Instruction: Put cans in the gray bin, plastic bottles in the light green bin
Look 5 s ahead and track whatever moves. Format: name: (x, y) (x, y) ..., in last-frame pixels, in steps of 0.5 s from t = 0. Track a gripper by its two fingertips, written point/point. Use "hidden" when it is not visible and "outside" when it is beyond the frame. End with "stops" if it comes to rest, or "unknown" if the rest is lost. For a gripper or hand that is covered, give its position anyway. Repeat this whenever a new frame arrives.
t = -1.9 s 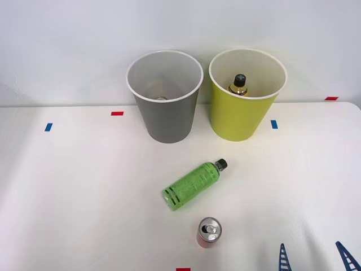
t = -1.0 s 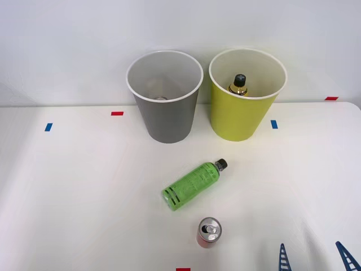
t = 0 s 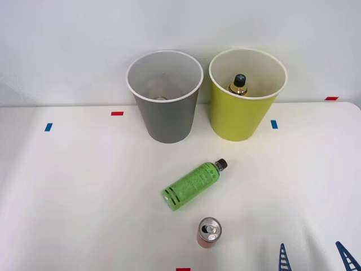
robot's right gripper: (285, 247)/(336, 245) (285, 247)/(336, 245) (285, 247)/(336, 245) (285, 247)/(336, 245) (282, 249)/(332, 247) (264, 258)/(308, 244) (242, 268)/(280, 242) outside/(274, 249) (223, 269)/(259, 240) (202, 248)/(236, 221) (191, 240)/(224, 214)

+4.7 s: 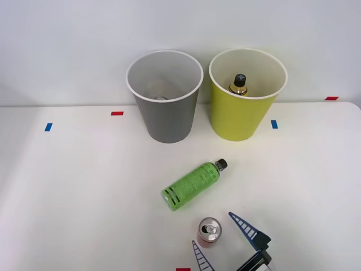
red soda can: (209, 233) (209, 232) (210, 231) (211, 230) (223, 215) (223, 184) (211, 135) (199, 86) (182, 57) (163, 39) (158, 56)
robot's right gripper: (196, 243)/(229, 216) (188, 237)/(220, 211) (190, 229)/(214, 210) (202, 221)/(203, 220) (215, 210)/(215, 210) (221, 174)/(221, 173) (216, 128)/(217, 128) (198, 79)/(199, 79) (168, 28)/(169, 27) (151, 21)/(152, 20) (148, 25)/(151, 23)

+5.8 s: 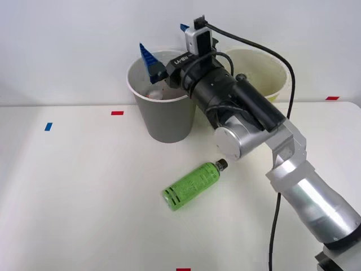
robot's right gripper: (143, 45)/(180, 28) (178, 73)/(219, 52) (238, 117)/(284, 102) (280, 166)/(331, 156) (301, 198)/(355, 197) (302, 213)/(355, 212) (287, 214)/(333, 213) (270, 226)/(316, 220) (268, 243)/(315, 236) (263, 251)/(311, 244) (261, 250)/(310, 244)

